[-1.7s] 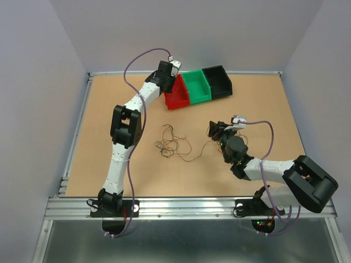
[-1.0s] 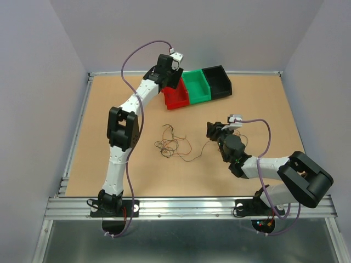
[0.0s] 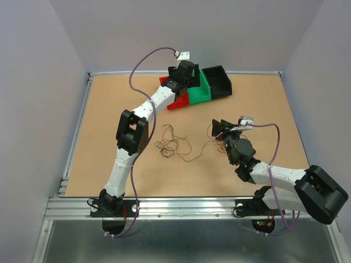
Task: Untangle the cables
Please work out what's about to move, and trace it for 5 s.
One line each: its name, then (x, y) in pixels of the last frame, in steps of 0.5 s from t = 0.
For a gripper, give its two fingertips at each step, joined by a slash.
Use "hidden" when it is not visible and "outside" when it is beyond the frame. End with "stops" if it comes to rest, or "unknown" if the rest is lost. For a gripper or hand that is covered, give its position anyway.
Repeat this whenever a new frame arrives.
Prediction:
red, green and black bin set: (196, 88) (195, 91) (192, 94) (185, 100) stops
thin dark cable: (167, 143) (167, 143) (167, 143) (167, 143) (167, 143) (167, 143) (167, 143) (165, 144) (166, 147) (172, 150) (175, 153)
thin orange cable: (176, 144) (176, 144) (176, 144) (176, 144) (176, 144) (176, 144) (176, 144) (175, 145) (175, 149) (180, 154) (184, 156)
robot's left gripper: (179, 82)/(196, 81) (183, 95)/(187, 95) (177, 100)/(182, 100) (165, 94)/(180, 94) (159, 93)/(176, 98) (150, 111)/(163, 122) (151, 117)/(162, 130) (151, 116)/(161, 130) (155, 117)/(164, 133) (159, 120)/(166, 137) (166, 128)/(170, 146)
robot's right gripper: (214, 118)/(221, 119) (215, 119)/(223, 119) (215, 119)/(222, 119) (208, 122)/(216, 122) (187, 128)/(194, 125) (174, 133)/(179, 129) (168, 134)/(175, 129) (171, 130)/(171, 130) (173, 132)/(173, 132) (178, 139)/(178, 139) (180, 140)/(180, 140)

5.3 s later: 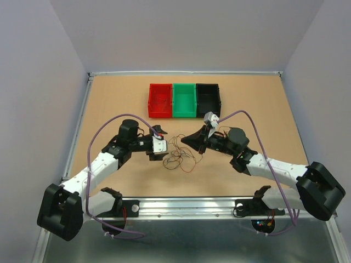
thin dark cable: (175, 153) (175, 153) (174, 148) (158, 108) (141, 104) (144, 95) (150, 107) (154, 121) (161, 141) (160, 138) (158, 130)
thin orange cable: (184, 156) (184, 156) (182, 153) (162, 122) (164, 145) (178, 131) (206, 148) (150, 152) (159, 175) (156, 171) (153, 168)
long thin dark cable: (191, 150) (191, 150) (192, 148) (195, 138) (196, 134) (200, 131) (201, 131) (195, 142) stops
robot's left gripper: (168, 134)/(169, 153) (171, 142)/(171, 148) (168, 134)/(168, 134) (149, 95)/(149, 95) (115, 72)/(115, 72) (116, 75)/(116, 75) (124, 87)/(124, 87) (147, 101)/(147, 101) (155, 110)/(155, 110) stops
robot's right gripper: (180, 141)/(180, 141) (180, 140)/(180, 140) (185, 136)/(185, 136) (193, 135)/(193, 135) (213, 128)/(213, 128) (234, 129)/(234, 129) (245, 129)/(247, 130) (206, 139)/(218, 132) (176, 149)/(181, 136) (162, 156)/(164, 142) (156, 148)/(156, 148)

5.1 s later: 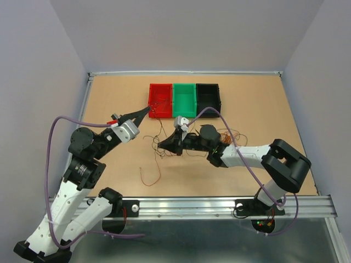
thin dark cable: (157, 127) (134, 105) (137, 105) (150, 99) (150, 79) (144, 44) (165, 76) (183, 80) (186, 95) (183, 99) (183, 100)
thin orange cable: (153, 167) (156, 147) (136, 140) (160, 144) (156, 138) (161, 146) (166, 153) stops
long thin dark cable: (195, 143) (198, 141) (199, 146) (199, 149) stops
robot's left gripper: (151, 107)/(151, 107) (116, 87)/(116, 87) (127, 88)/(127, 88) (134, 76)/(134, 76) (136, 57)/(136, 57) (120, 18)/(120, 18) (158, 52)/(158, 52) (174, 58)/(174, 58) (178, 76)/(178, 76) (171, 80)/(171, 80) (177, 94)/(177, 94)
robot's right gripper: (157, 145)/(157, 145) (195, 124)/(195, 124) (196, 141)/(210, 134) (169, 151)/(177, 138) (150, 134)/(150, 134) (156, 148)/(161, 137) (176, 137)/(184, 128) (201, 129)/(211, 125) (203, 131)/(213, 126) stops

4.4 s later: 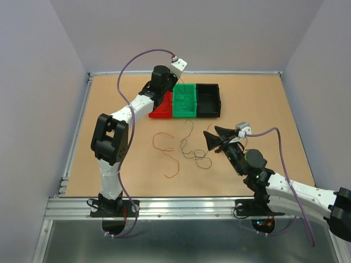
thin orange cable: (166, 153) (166, 153) (166, 153) (166, 153) (166, 153) (166, 153) (166, 152) (166, 149) (177, 133) (196, 107) (208, 92)
robot's left gripper: (172, 78)/(172, 78) (177, 89)/(177, 89) (178, 97)/(181, 101) (172, 89)/(181, 100) (160, 117)/(168, 134) (141, 115)/(153, 128) (136, 111)/(149, 123) (136, 110)/(149, 123) (137, 111)/(150, 123) (136, 113)/(149, 125) (134, 110)/(148, 121)
robot's right gripper: (203, 131)/(213, 126) (204, 130)/(214, 126) (205, 130)/(215, 126) (204, 133)/(214, 128) (194, 143)/(209, 134) (167, 154)/(176, 139) (161, 149)/(169, 134) (164, 141)/(170, 130) (168, 144)/(168, 144) (189, 101)/(189, 101) (214, 83)/(214, 83)

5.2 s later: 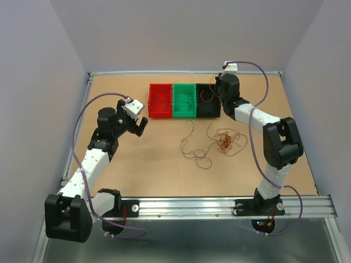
thin orange cable: (209, 92) (209, 96) (208, 101) stops
long thin dark cable: (197, 149) (197, 149) (197, 149) (197, 149) (197, 149) (197, 149) (197, 149) (195, 146) (189, 134) (179, 112) (164, 89)
tangled bundle of orange and dark cables: (227, 142) (227, 142) (227, 142) (227, 142) (227, 142) (227, 142) (227, 142) (227, 142) (222, 143) (212, 145) (163, 147)
robot's left gripper: (133, 110)/(147, 121) (133, 110)/(148, 122) (135, 110)/(150, 122) (151, 111)/(164, 126) (178, 122)/(184, 138) (186, 122)/(192, 135) (188, 132)/(192, 142) (188, 139)/(188, 139) (176, 114)/(176, 114) (174, 97)/(174, 97) (175, 52)/(175, 52)
robot's right gripper: (219, 82)/(219, 82) (212, 93)/(212, 93) (205, 98)/(210, 98) (202, 90)/(215, 89) (209, 94)/(222, 93) (212, 98)/(225, 98) (218, 100)/(232, 100) (214, 102)/(227, 101) (196, 122)/(202, 114) (185, 138)/(187, 128) (186, 141)/(188, 137)

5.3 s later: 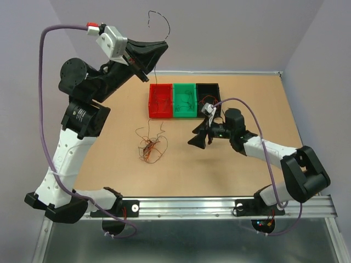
long thin dark cable: (155, 79) (155, 74) (155, 83) (154, 92) (156, 98) (172, 96) (181, 97) stops
robot's left gripper: (167, 43)/(167, 43) (164, 32)/(164, 32) (165, 30)/(165, 30) (139, 16)/(139, 16) (151, 66)/(151, 66) (165, 72)/(165, 72) (181, 76)/(181, 76) (174, 80)/(174, 80) (174, 84)/(174, 84) stops
robot's right gripper: (187, 143)/(191, 133) (170, 141)/(174, 129) (141, 138)/(146, 126) (140, 136)/(140, 136) (150, 114)/(150, 114) (176, 90)/(176, 90) (178, 90)/(178, 90) (175, 96)/(175, 96) (172, 96)/(172, 96) (169, 98)/(170, 98) (166, 98)/(167, 97)

